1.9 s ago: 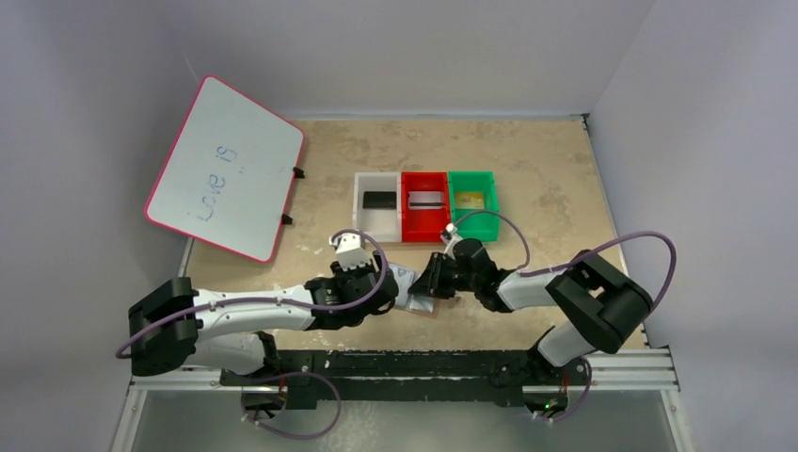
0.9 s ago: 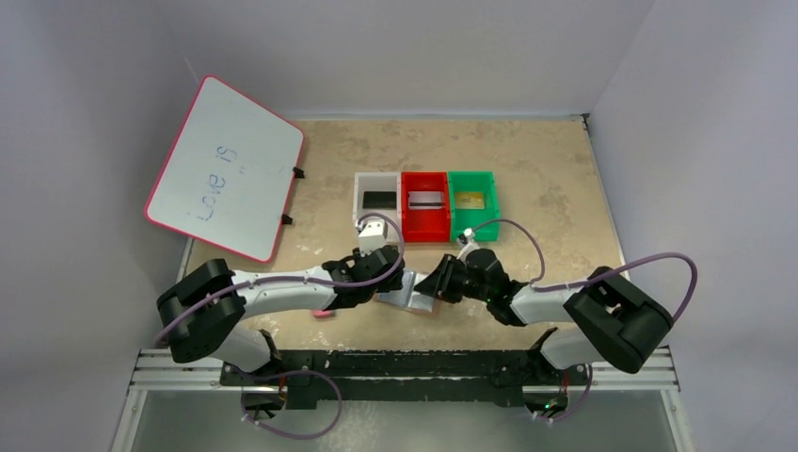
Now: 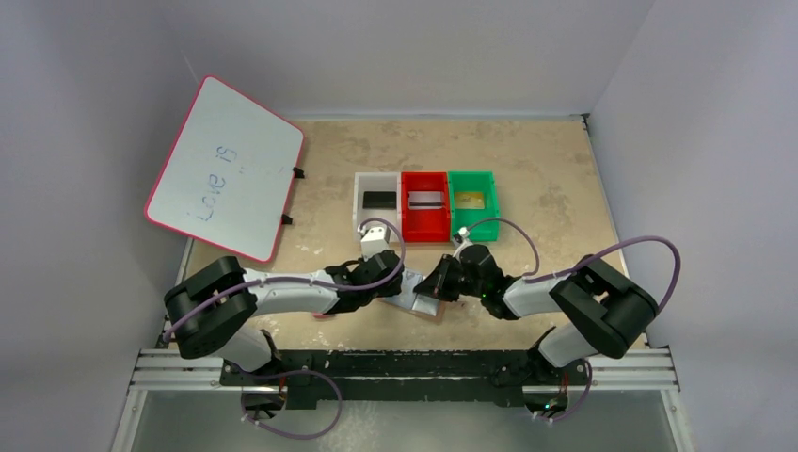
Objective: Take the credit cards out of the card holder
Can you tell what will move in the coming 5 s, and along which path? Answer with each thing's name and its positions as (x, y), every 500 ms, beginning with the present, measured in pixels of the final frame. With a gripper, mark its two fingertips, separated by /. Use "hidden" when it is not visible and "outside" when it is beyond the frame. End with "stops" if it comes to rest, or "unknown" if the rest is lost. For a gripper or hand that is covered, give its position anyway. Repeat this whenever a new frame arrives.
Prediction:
robot's left gripper: (393, 282)/(401, 281) (398, 281)/(403, 281) (391, 285)/(392, 284) (375, 285)/(389, 282) (398, 270)/(411, 268) (400, 276)/(409, 274) (393, 278)/(401, 277) stops
robot's right gripper: (414, 289)/(414, 289) (422, 291)/(422, 291) (418, 287)/(418, 287) (411, 277)/(411, 277) (410, 277)/(410, 277) (416, 277)/(416, 277) (424, 278)/(424, 278) (424, 279)/(426, 280) stops

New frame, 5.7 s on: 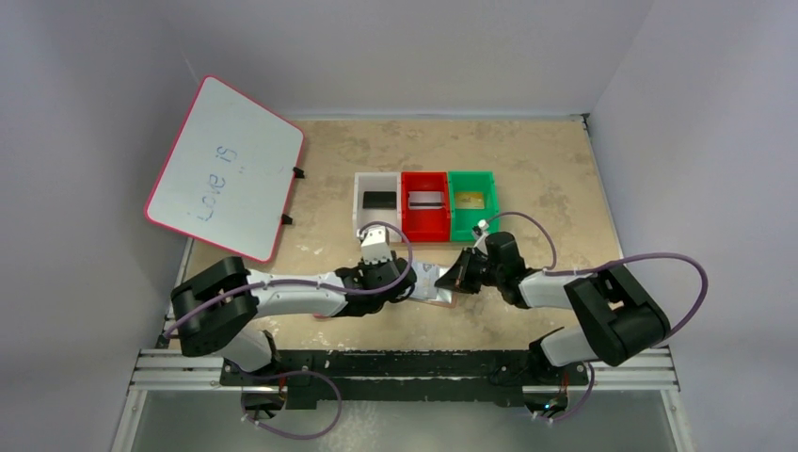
silver credit card: (440, 282) (440, 282) (440, 282) (440, 282) (440, 282) (440, 282) (442, 281) (443, 281) (443, 281) (445, 275) (449, 261)
robot's left gripper: (390, 279)/(399, 277) (414, 281)/(422, 281) (414, 283)/(419, 283) (415, 284)/(418, 283) (414, 284)/(418, 283) (414, 283)/(418, 283) (414, 283)/(417, 283) (414, 284)/(418, 284) (415, 285)/(419, 285) stops
robot's right gripper: (436, 282)/(436, 282) (436, 282)/(436, 282) (436, 281)/(437, 282) (432, 274)/(437, 277) (434, 275)/(437, 277) (432, 279)/(433, 279) (437, 280)/(437, 280) (441, 281)/(442, 281) (440, 279)/(440, 280) (445, 276)/(445, 276) (455, 257)/(455, 257)

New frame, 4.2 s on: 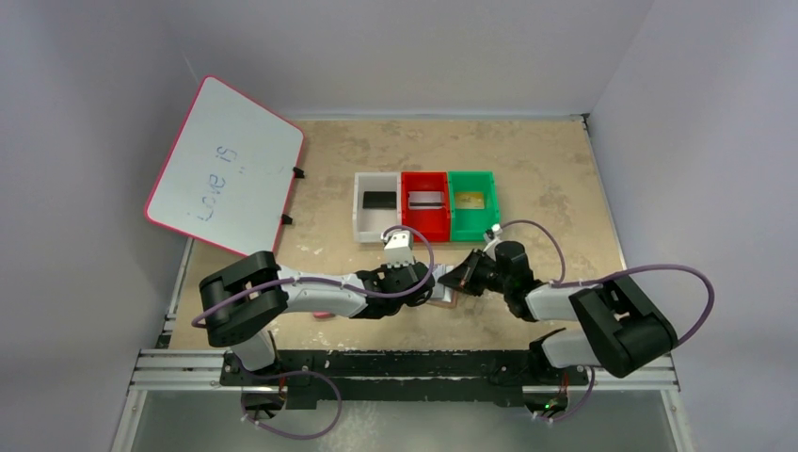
silver credit card: (443, 281) (448, 271) (450, 252) (448, 233) (446, 207) (425, 201) hidden hidden hidden hidden hidden
robot's left gripper: (415, 285)/(418, 285) (414, 288)/(419, 287) (401, 278)/(423, 278) (325, 241)/(359, 234) (280, 237)/(317, 229) (251, 234)/(287, 220) stops
robot's right gripper: (439, 278)/(439, 278) (452, 269)/(452, 269) (455, 253)/(455, 253) (452, 235)/(452, 235) (452, 208)/(452, 208) (429, 196)/(429, 196) (423, 194)/(423, 194) (425, 202)/(425, 202) (426, 196)/(426, 196) (428, 197)/(428, 195) (433, 202)/(434, 195)

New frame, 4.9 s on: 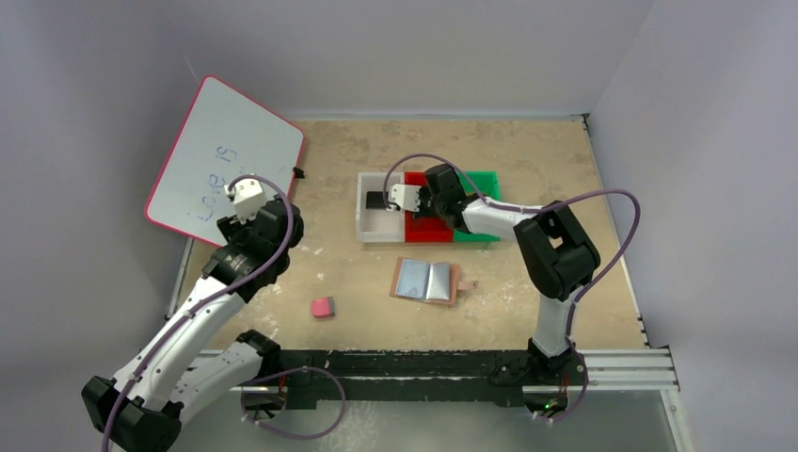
robot's right gripper: (432, 201)/(433, 195) (432, 199)/(434, 187) (428, 171)/(436, 165) (425, 210)/(425, 210) (425, 221)/(426, 221) (423, 218)/(424, 218) (422, 209)/(423, 209) (426, 206)/(428, 206) (425, 205)/(430, 205) (420, 193)/(436, 192) (409, 257)/(429, 256)

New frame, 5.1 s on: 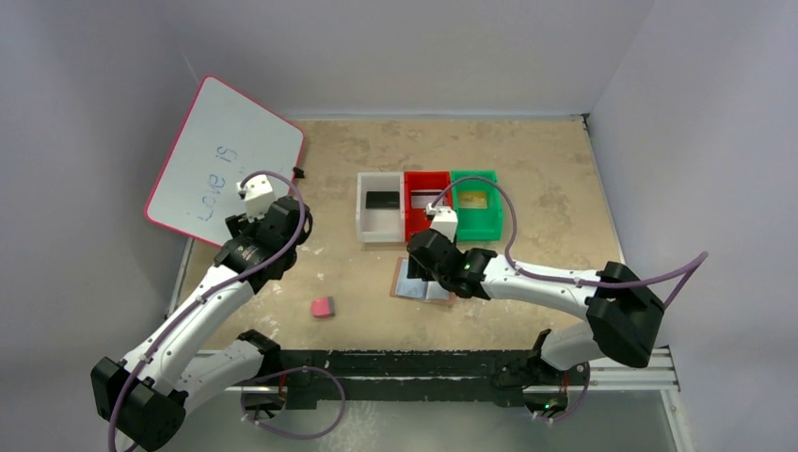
brown card holder with clear sleeves: (425, 282) (423, 281) (421, 280) (420, 281) (417, 285) (415, 288) (415, 288) (413, 288) (410, 287) (407, 286) (404, 285)
robot's left gripper: (251, 239)/(286, 226) (251, 240)/(287, 226) (250, 242)/(287, 229) (252, 242)/(288, 229) (278, 240)/(312, 229) (349, 260)/(378, 255) (372, 269)/(400, 263) (342, 260)/(369, 248) (336, 264)/(364, 252) (336, 265)/(363, 253) (341, 268)/(369, 257)
robot's right gripper: (411, 263)/(431, 262) (407, 275)/(430, 274) (405, 272)/(422, 271) (413, 271)/(415, 271) (412, 279)/(412, 279) (413, 278)/(413, 278) (413, 279)/(420, 277) (403, 280)/(414, 276) (398, 287)/(415, 279) (395, 277)/(403, 275) (400, 274)/(400, 274)

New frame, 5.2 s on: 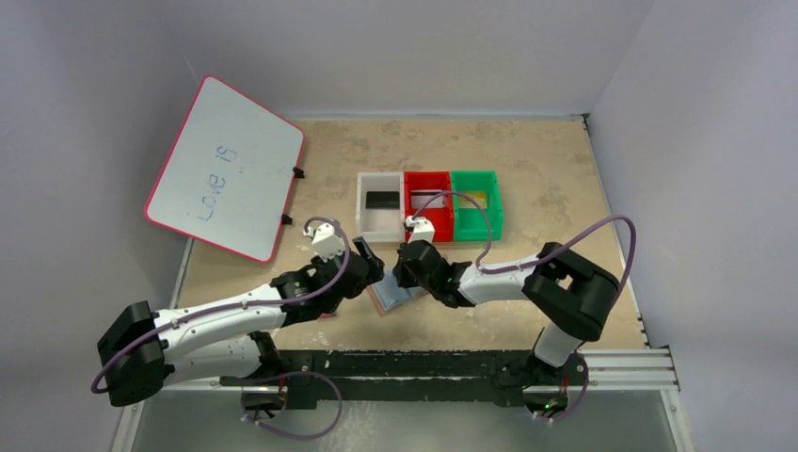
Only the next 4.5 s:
robot's left gripper: (354, 273)/(381, 262) (370, 283)/(391, 269) (379, 283)/(397, 268) (391, 282)/(404, 270) (404, 281)/(416, 272) (436, 288)/(450, 281) (425, 282)/(442, 276) (376, 264)/(398, 253) (358, 270)/(380, 260) (375, 280)/(395, 275)
robot's right gripper: (394, 273)/(394, 273) (395, 272)/(395, 272) (396, 272)/(396, 272) (397, 274)/(398, 274) (420, 277)/(429, 278) (457, 271)/(468, 275) (455, 273)/(464, 276) (422, 269)/(431, 270) (405, 286)/(413, 287) (410, 291)/(415, 292)

